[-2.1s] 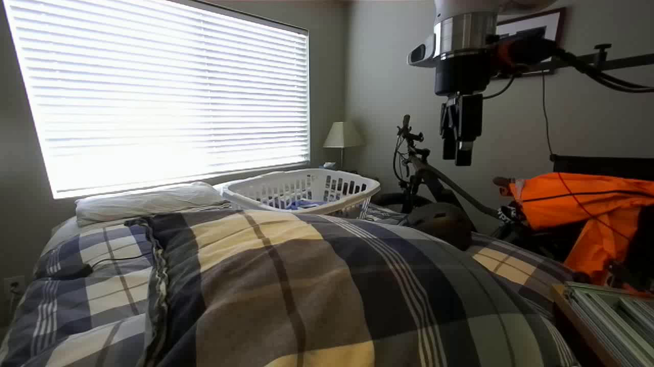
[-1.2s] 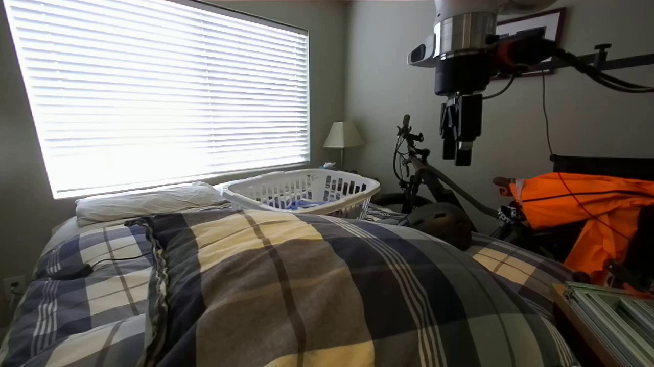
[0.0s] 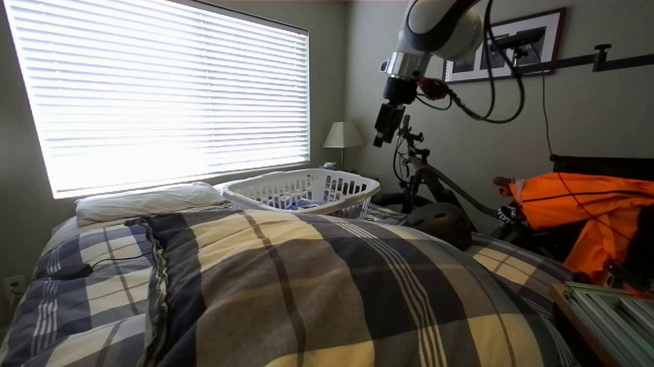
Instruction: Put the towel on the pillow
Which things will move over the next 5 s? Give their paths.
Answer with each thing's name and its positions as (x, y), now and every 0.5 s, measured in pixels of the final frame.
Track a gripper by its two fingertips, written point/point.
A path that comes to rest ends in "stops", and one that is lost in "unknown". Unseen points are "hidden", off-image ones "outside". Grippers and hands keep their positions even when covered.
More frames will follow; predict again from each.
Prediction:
blue and white striped towel: (305, 208) (305, 208) (305, 208) (305, 208) (305, 208) (305, 208) (305, 208) (306, 205) (310, 191) (310, 185) (310, 180)
gripper: (387, 143)/(378, 147) (378, 149)/(366, 152) (376, 150)/(364, 153) (366, 166)/(355, 168) (349, 186)/(336, 191) (331, 194)/(316, 201) (325, 211)/(314, 217) (322, 206)/(319, 208) (313, 169)/(312, 170) (307, 133)/(306, 133) (307, 141)/(306, 141)

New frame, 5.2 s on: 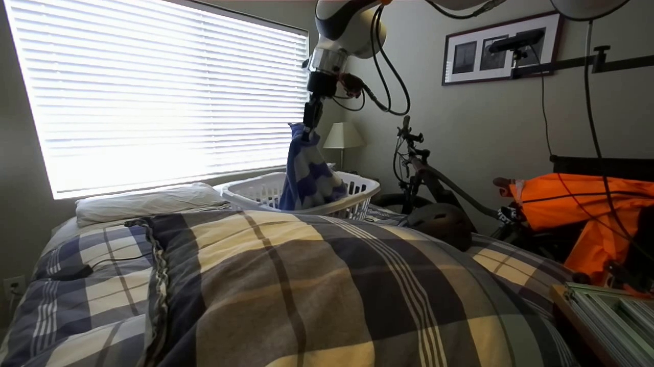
blue and white striped towel: (310, 178) (317, 154) (323, 117) (321, 115) (320, 114) (318, 114) (248, 142) (192, 155) (153, 161) (165, 158) (303, 167)
gripper: (307, 141)/(306, 141) (321, 104)/(321, 103) (334, 21)/(335, 19) outside outside outside (188, 43)/(188, 41) (87, 84)/(85, 82) outside outside (370, 204)/(492, 124)

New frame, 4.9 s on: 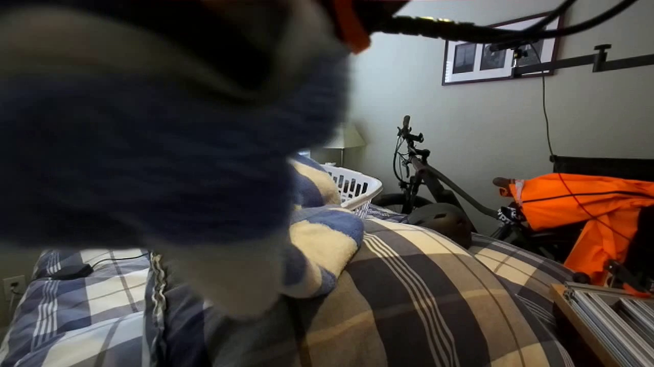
blue and white striped towel: (174, 155) (323, 225) (278, 277) stops
gripper: (154, 154)/(223, 79) (461, 112)/(575, 20) (484, 11)/outside (476, 14)/outside (411, 80)/(429, 52) (386, 119)/(379, 108) (375, 138)/(361, 133) (374, 137)/(357, 132) (363, 156)/(340, 150) (359, 183)/(333, 179) (347, 192)/(321, 187)

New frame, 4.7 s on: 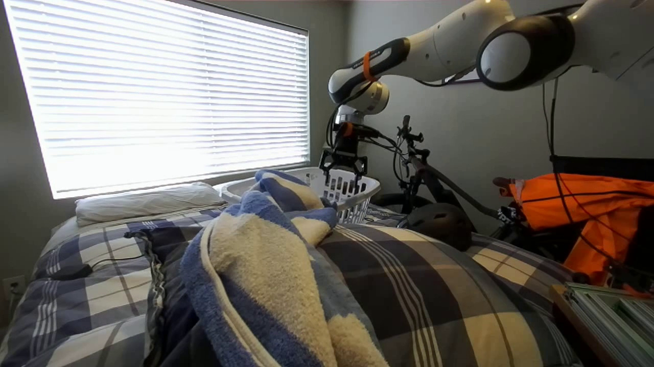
blue and white striped towel: (278, 277) (278, 277) (278, 277) (278, 277) (278, 277) (279, 273) (281, 267) (283, 259) (283, 254) (282, 249) (283, 239)
gripper: (355, 188)/(329, 185) (342, 192)/(317, 188) (329, 200)/(304, 192) (319, 211)/(296, 203) (315, 220)/(300, 217) (305, 210)/(304, 209) (302, 164)/(300, 163) (317, 130)/(315, 129) (323, 128)/(321, 127) (307, 110)/(304, 108) (291, 75)/(287, 74)

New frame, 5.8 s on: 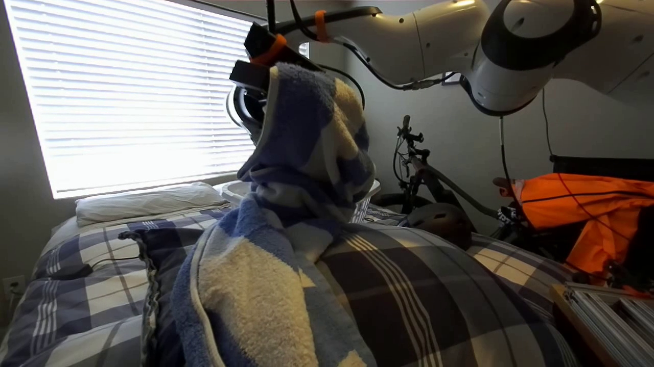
blue and white striped towel: (283, 224) (281, 224) (287, 210) (297, 188) (344, 187) (423, 203) (480, 218) (480, 230) (477, 236) (474, 242) (466, 238)
plaid pillow: (342, 307) (342, 307) (340, 304) (337, 300) (330, 297) (320, 292) (313, 289) (317, 288) (318, 288) (319, 288) (325, 288)
gripper: (309, 96)/(306, 94) (304, 101)/(300, 99) (241, 115)/(233, 114) (248, 0)/(236, 2) outside outside outside outside outside outside outside/(553, 68)

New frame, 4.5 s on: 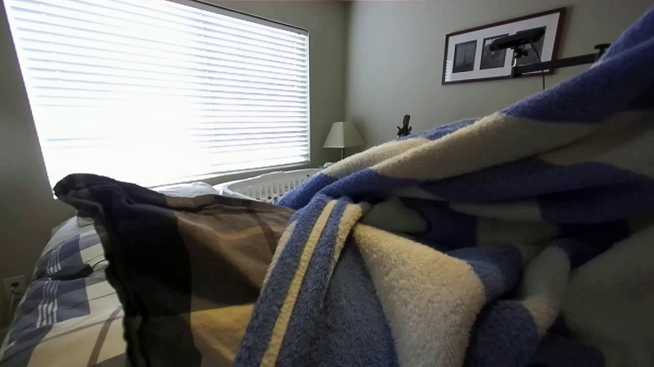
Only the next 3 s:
blue and white striped towel: (474, 243) (465, 237) (450, 234) (397, 246) (370, 256) (356, 268) (343, 279)
plaid pillow: (319, 288) (326, 288) (333, 289) (341, 293) (344, 296) (346, 298) (348, 300)
gripper: outside (652, 38)/(549, 69) (548, 75)/(492, 78) (493, 80)/(460, 72) (444, 83)/(428, 70) (428, 85)/(403, 78) (540, 54)/(471, 64)

